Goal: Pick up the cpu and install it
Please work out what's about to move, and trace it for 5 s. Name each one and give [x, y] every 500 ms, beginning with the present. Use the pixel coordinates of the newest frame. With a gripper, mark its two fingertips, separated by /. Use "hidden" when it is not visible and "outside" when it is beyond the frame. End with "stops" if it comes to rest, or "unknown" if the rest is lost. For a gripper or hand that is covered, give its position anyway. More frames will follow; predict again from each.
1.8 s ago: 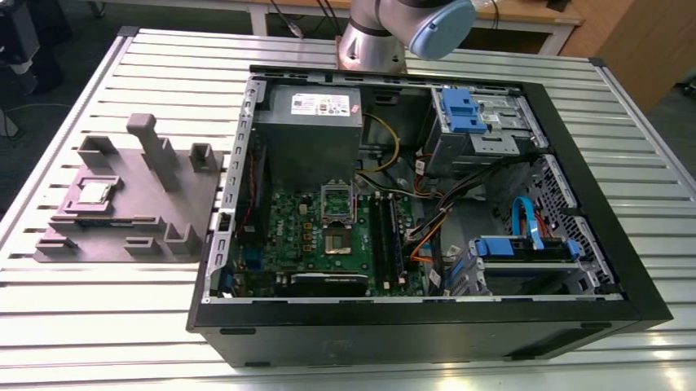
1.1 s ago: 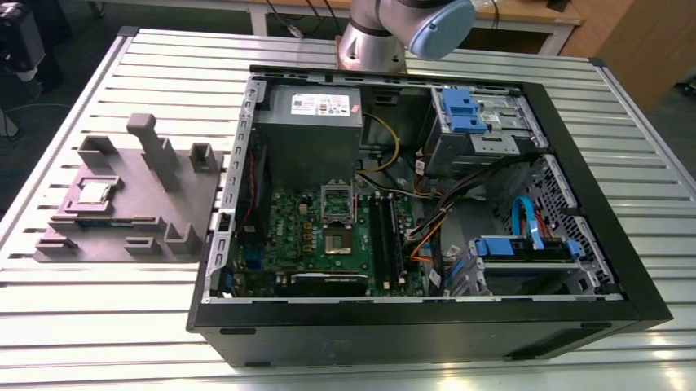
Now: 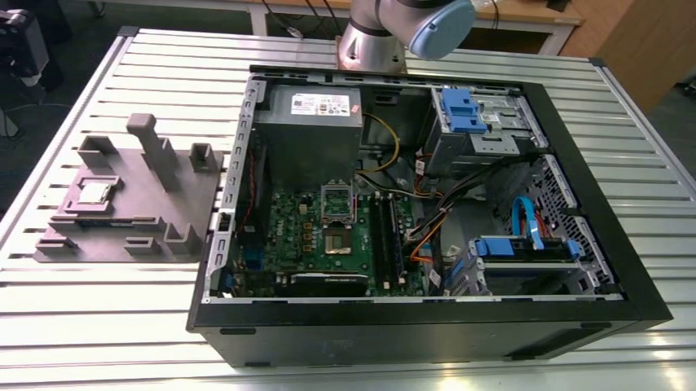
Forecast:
gripper: [38, 108]/outside [39, 109]/outside [39, 110]/outside [42, 113]/outside [44, 116]/outside [46, 119]/outside [47, 120]/[0, 120] [48, 122]/[2, 121] [51, 124]/[5, 124] [53, 128]/[8, 128] [57, 133]/[12, 132]

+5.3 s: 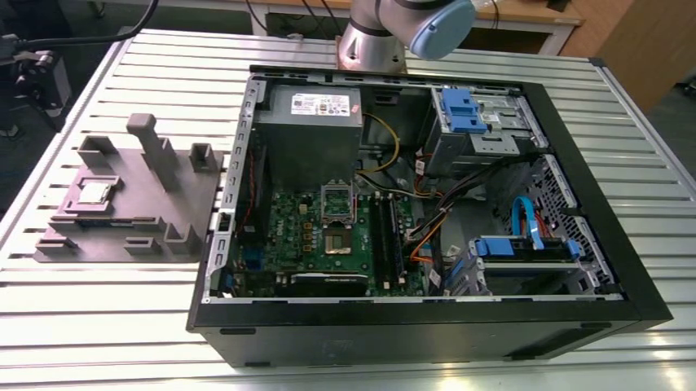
gripper: [59, 135]/[15, 135] [64, 141]/[21, 141] [70, 145]/[27, 145] [74, 150]/[31, 150] [77, 155]/[36, 155] [80, 159]/[39, 160] [82, 162]/[41, 162] [82, 162]/[41, 163] [82, 162]/[41, 163] [83, 164]/[43, 165] [86, 168]/[46, 169]

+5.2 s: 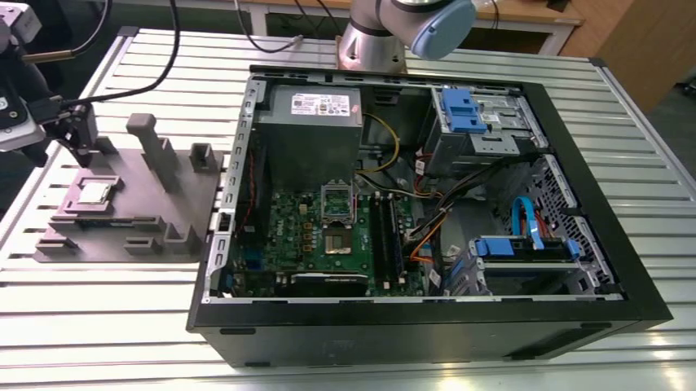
gripper: [87, 170]/[48, 171] [90, 173]/[51, 174] [92, 176]/[54, 177] [94, 179]/[56, 180] [95, 180]/[56, 180] [98, 180]/[59, 181] [101, 184]/[63, 184] [104, 188]/[67, 188] [107, 190]/[70, 191] stops

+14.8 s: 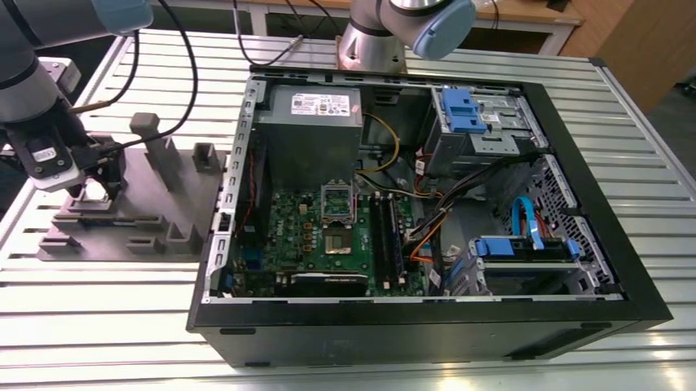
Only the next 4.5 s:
silver square CPU chip: [97, 191] [96, 191] [96, 190] [95, 189] [93, 187] [91, 184] [89, 181] stops
gripper: [117, 200]/[82, 200] [116, 200]/[85, 201] [114, 200]/[87, 201] [113, 199]/[86, 200] [111, 197]/[84, 198] [110, 196]/[82, 196] [108, 193]/[80, 194] stops

